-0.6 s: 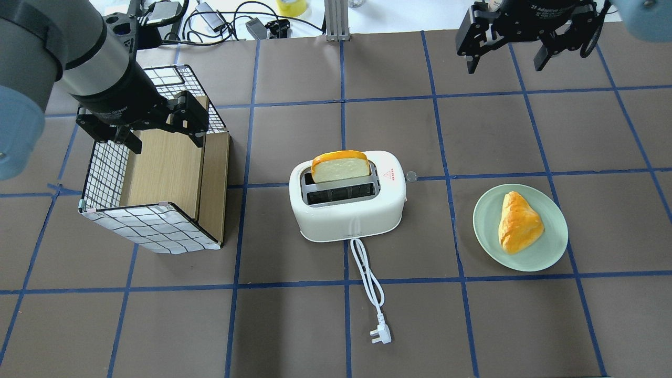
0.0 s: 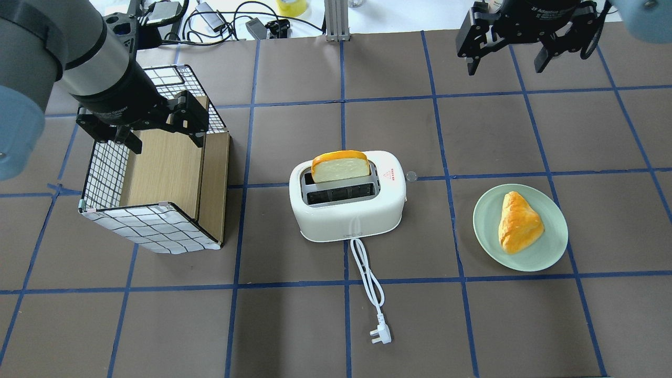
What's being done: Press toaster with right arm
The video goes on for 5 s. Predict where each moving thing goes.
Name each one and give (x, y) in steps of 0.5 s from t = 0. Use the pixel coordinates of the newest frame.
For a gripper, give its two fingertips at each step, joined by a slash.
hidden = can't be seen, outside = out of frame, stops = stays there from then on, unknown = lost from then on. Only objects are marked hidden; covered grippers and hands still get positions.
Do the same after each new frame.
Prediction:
robot's right gripper: (473, 73)/(534, 70) (472, 75)/(534, 72) (472, 76)/(534, 73) (470, 79)/(527, 77) (467, 105)/(471, 105) (450, 132)/(451, 132) (430, 154)/(430, 154) (421, 165)/(421, 165) (414, 164)/(415, 164) (413, 173)/(413, 173) (413, 178)/(413, 178)

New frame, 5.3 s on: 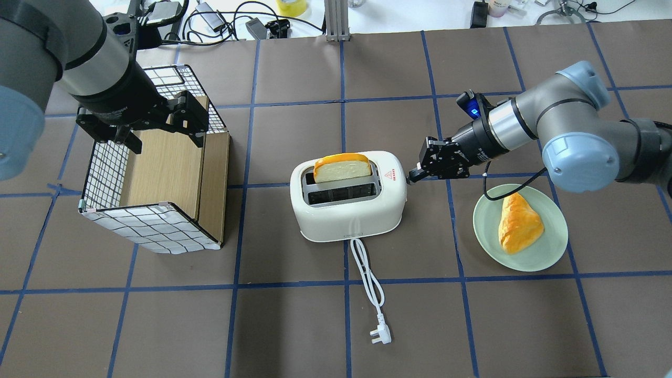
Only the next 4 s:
robot's right gripper: (413, 178)/(413, 178) (413, 179)/(413, 179) (412, 183)/(412, 183) (416, 180)/(416, 180) (427, 156)/(427, 156) (459, 118)/(459, 118) (499, 97)/(501, 97) (481, 80)/(528, 83) (471, 75)/(529, 76)

